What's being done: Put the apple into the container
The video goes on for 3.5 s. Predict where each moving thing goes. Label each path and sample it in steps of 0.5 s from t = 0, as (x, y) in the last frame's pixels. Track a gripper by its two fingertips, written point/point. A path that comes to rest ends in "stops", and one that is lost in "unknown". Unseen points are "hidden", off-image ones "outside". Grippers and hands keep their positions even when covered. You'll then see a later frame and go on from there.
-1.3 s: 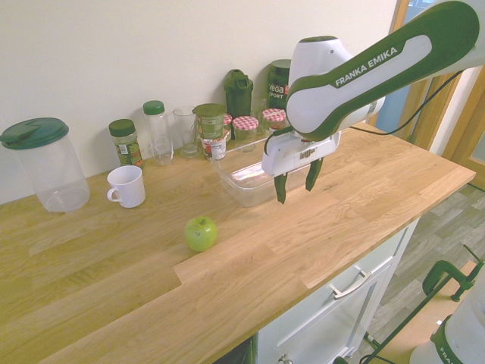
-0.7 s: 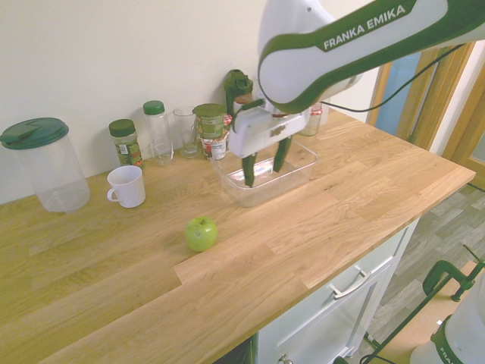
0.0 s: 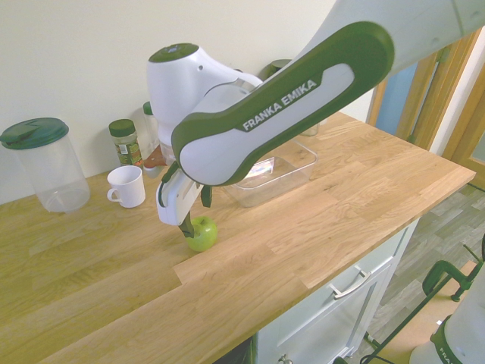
green apple: (201, 234) (202, 233) (203, 231) (215, 165) (246, 148) (270, 159) (273, 169) (274, 174)
robot gripper: (190, 237)/(207, 207) (193, 243)/(208, 214) (196, 249)/(210, 221) (205, 182)/(225, 159) (235, 161)/(259, 145) (258, 170)/(283, 157) (260, 176)/(285, 163) (258, 176)/(284, 164)

